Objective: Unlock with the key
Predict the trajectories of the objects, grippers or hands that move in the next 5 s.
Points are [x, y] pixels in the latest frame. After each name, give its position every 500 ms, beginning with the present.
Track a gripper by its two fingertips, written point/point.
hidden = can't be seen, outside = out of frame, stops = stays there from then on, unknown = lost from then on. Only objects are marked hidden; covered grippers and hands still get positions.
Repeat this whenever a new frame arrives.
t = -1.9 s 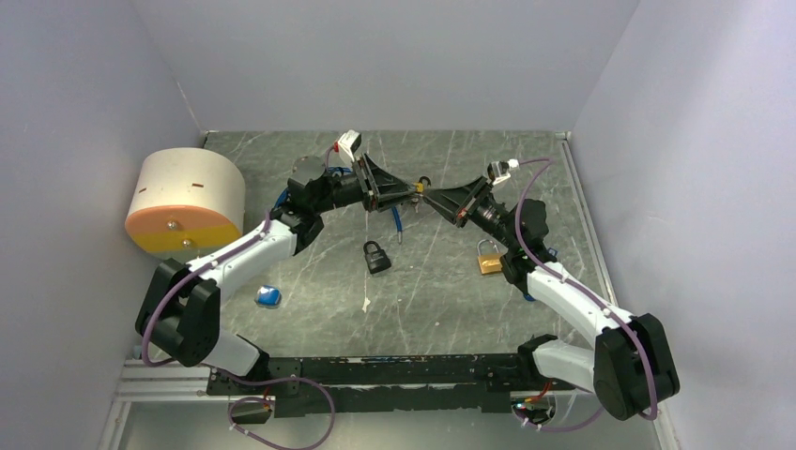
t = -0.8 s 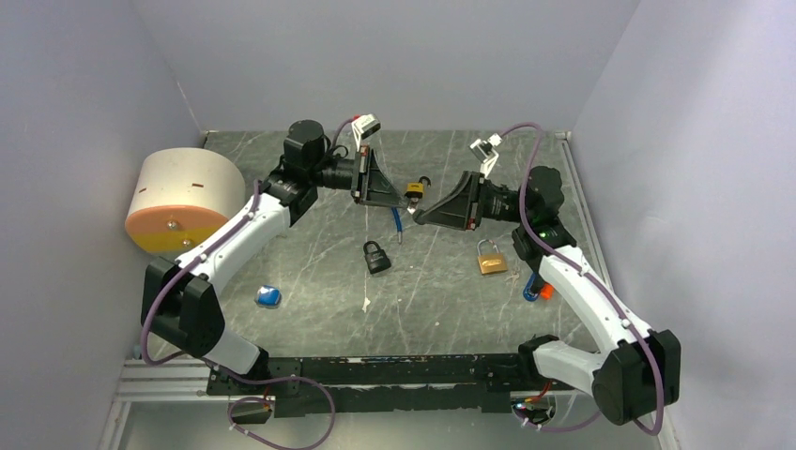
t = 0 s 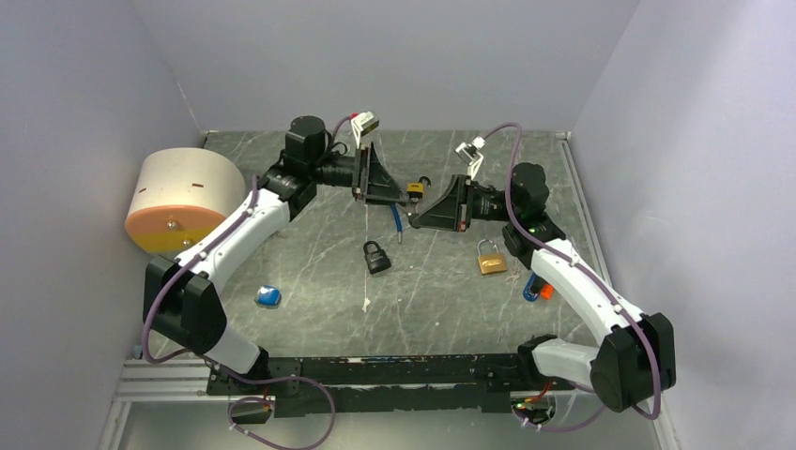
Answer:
black padlock: [377, 257] [377, 257] [377, 257] [377, 257] [377, 257] [387, 199] [387, 173] [387, 165] [393, 189] [404, 231] [413, 269]
key with black head: [413, 218] [424, 224] [442, 254] [449, 262] [451, 263] [440, 235] [423, 215] [413, 209] [420, 217] [433, 232] [443, 247]
robot's left gripper: [404, 201]/[408, 197] [340, 206]/[370, 193] [357, 270]/[389, 262] [360, 265]/[386, 257] [369, 262]/[386, 255] [390, 204]/[394, 187] [394, 176]/[389, 157] [394, 166]/[387, 148] [394, 193]/[397, 181] [403, 266]/[413, 274] [415, 259]/[426, 272]
robot's right gripper: [413, 221]/[413, 220] [425, 227]/[425, 227] [444, 258]/[444, 258] [451, 265]/[452, 265] [453, 267]/[454, 267] [439, 238]/[439, 238] [420, 217]/[420, 217] [413, 214]/[413, 214] [429, 213]/[429, 213] [441, 235]/[442, 235] [446, 253]/[446, 253]

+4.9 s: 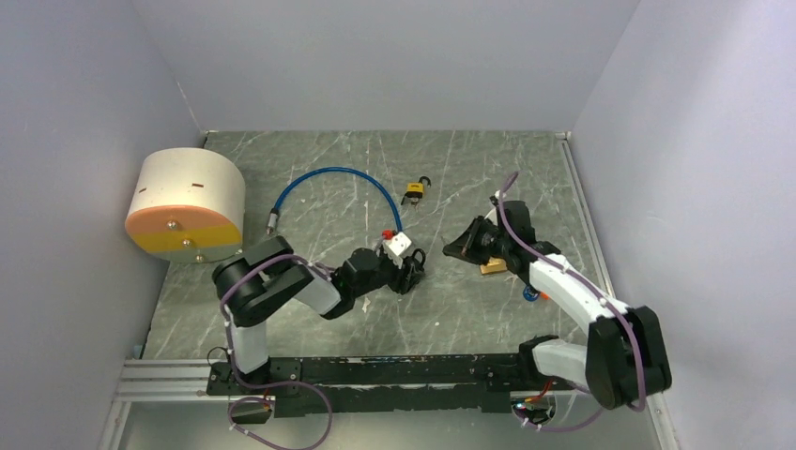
black padlock: [413, 269] [410, 272] [409, 273] [408, 273] [408, 273] hidden hidden hidden hidden hidden [415, 209]
key with black head: [444, 246] [435, 250] [435, 249] [438, 248] [456, 252] [471, 262] [474, 267] [474, 272] [476, 278] [463, 265] [449, 250]
robot's left gripper: [413, 260]/[424, 273] [411, 263]/[423, 276] [405, 264]/[421, 281] [381, 252]/[409, 262] [385, 261]/[417, 250] [403, 277]/[426, 264] [404, 278]/[412, 275] [418, 275]/[427, 279] [419, 274]/[430, 279] [421, 262]/[427, 263] [420, 219]/[421, 214]
robot's right gripper: [446, 250]/[447, 250] [435, 253]/[436, 254] [428, 258]/[429, 258] [438, 250]/[439, 250] [458, 251]/[459, 252] [476, 265]/[477, 265] [475, 269]/[476, 269] [476, 273]/[476, 273] [477, 280]/[478, 280] [474, 274]/[475, 274] [449, 250]/[449, 250]

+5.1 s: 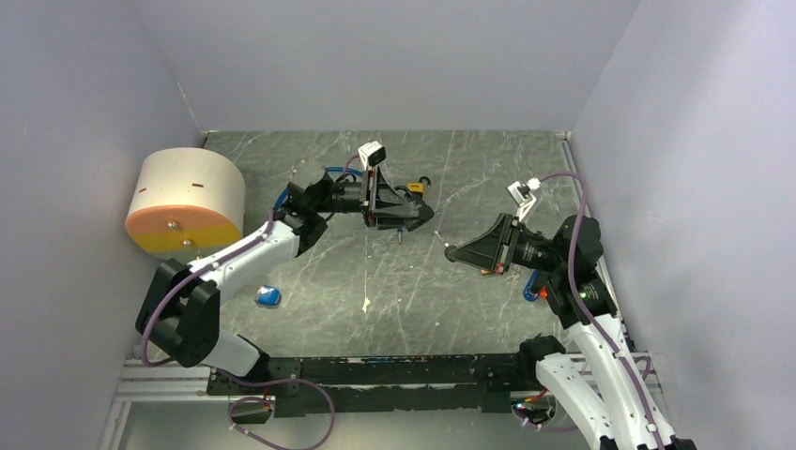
key with black head: [446, 247] [445, 245] [444, 243] [442, 241] [441, 239] [440, 237] [438, 235] [437, 233] [436, 231] stops
robot's left gripper: [419, 220]/[419, 214] [416, 233]/[416, 226] [396, 253]/[399, 245] [404, 231]/[406, 223] [406, 228]/[408, 220] [410, 231]/[412, 223] [412, 228]/[414, 220] [417, 221]/[419, 214] [420, 221]/[422, 214] [419, 228]/[421, 221] [419, 230]/[422, 223]
robot's right gripper: [449, 252]/[449, 252] [447, 257]/[447, 257] [439, 270]/[439, 271] [431, 252]/[431, 253] [427, 247]/[427, 247] [424, 247]/[424, 247] [424, 244]/[424, 244] [425, 237]/[425, 237] [425, 240]/[425, 241] [429, 248]/[429, 248] [433, 248]/[432, 248]

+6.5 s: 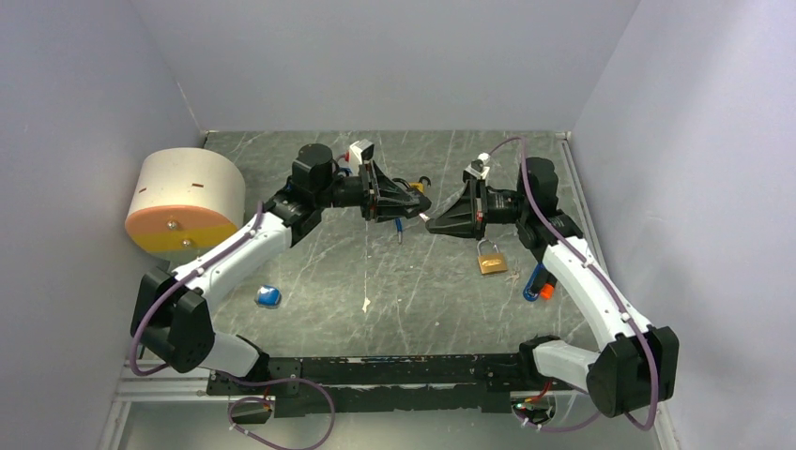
key with black head: [429, 221] [429, 221] [428, 220] [429, 219] [430, 217] [428, 217] [421, 217] [416, 219] [413, 219] [424, 229] [432, 246]
robot's left gripper: [418, 211]/[420, 205] [416, 209]/[419, 203] [414, 210]/[416, 204] [416, 199]/[418, 194] [417, 205]/[419, 199] [418, 203]/[420, 198] [416, 196]/[418, 190] [415, 203]/[419, 198] [408, 197]/[412, 193] [424, 206]/[426, 202] [422, 221]/[426, 218]
robot's right gripper: [428, 226]/[428, 226] [428, 224]/[428, 225] [428, 225]/[428, 225] [427, 216]/[427, 216] [428, 222]/[428, 222] [430, 218]/[429, 219] [417, 217]/[417, 217] [414, 225]/[414, 226] [409, 222]/[409, 222] [427, 233]/[426, 233] [432, 251]/[432, 252]

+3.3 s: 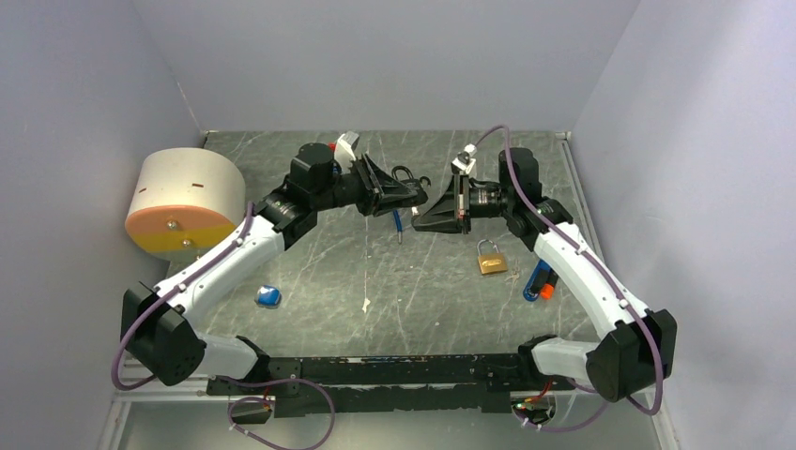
key with black head: [417, 219] [414, 219] [420, 222] [429, 239] [434, 246] [432, 237] [430, 228] [429, 222] [428, 219] [426, 214] [427, 209]
robot's left gripper: [415, 201]/[418, 195] [409, 199]/[413, 195] [416, 199]/[419, 195] [424, 220]/[427, 215] [408, 211]/[412, 206] [415, 202]/[418, 196] [422, 201]/[425, 195] [423, 201]/[425, 194] [424, 197]/[426, 191] [423, 196]/[425, 190] [419, 188]/[422, 182]
robot's right gripper: [414, 223]/[415, 223] [409, 223]/[409, 224] [418, 224]/[418, 225] [431, 247]/[431, 248] [433, 252]/[434, 252] [433, 234]/[433, 234] [430, 233]/[430, 234] [427, 227]/[427, 227] [426, 222]/[426, 222] [424, 219]/[424, 220] [423, 207]/[423, 208]

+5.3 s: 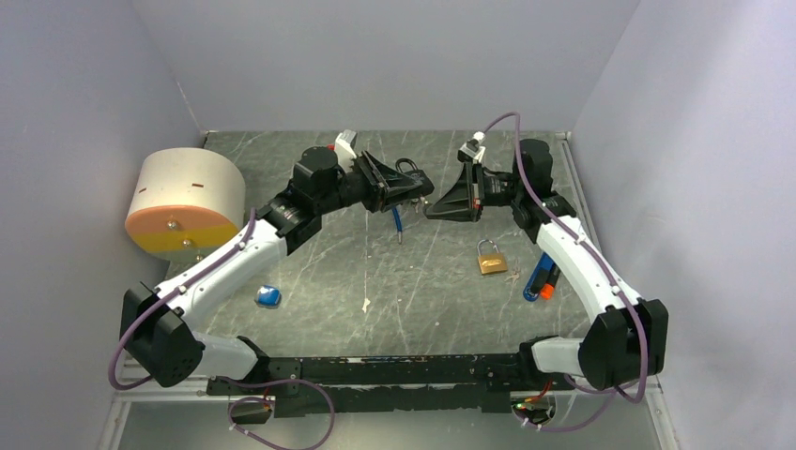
black padlock: [415, 180] [413, 181] [410, 181] [417, 197] [415, 198] [402, 181] [405, 177] [413, 187] stops
key with black head: [428, 208] [426, 208] [423, 209] [431, 228] [435, 235] [433, 229] [430, 224] [430, 225] [430, 227] [431, 224] [432, 221]
robot's left gripper: [419, 191]/[422, 185] [416, 183]/[419, 177] [413, 190]/[415, 184] [422, 209]/[425, 204] [416, 215]/[419, 209] [393, 174]/[395, 170] [411, 184]/[412, 176] [418, 205]/[420, 197] stops
robot's right gripper: [427, 211]/[427, 211] [428, 201]/[429, 201] [423, 209]/[423, 210] [438, 237]/[438, 237] [433, 242]/[433, 242] [430, 237]/[429, 237] [432, 230]/[432, 230] [429, 223]/[429, 223] [431, 232]/[431, 232] [431, 227]/[431, 227] [433, 224]/[433, 224]

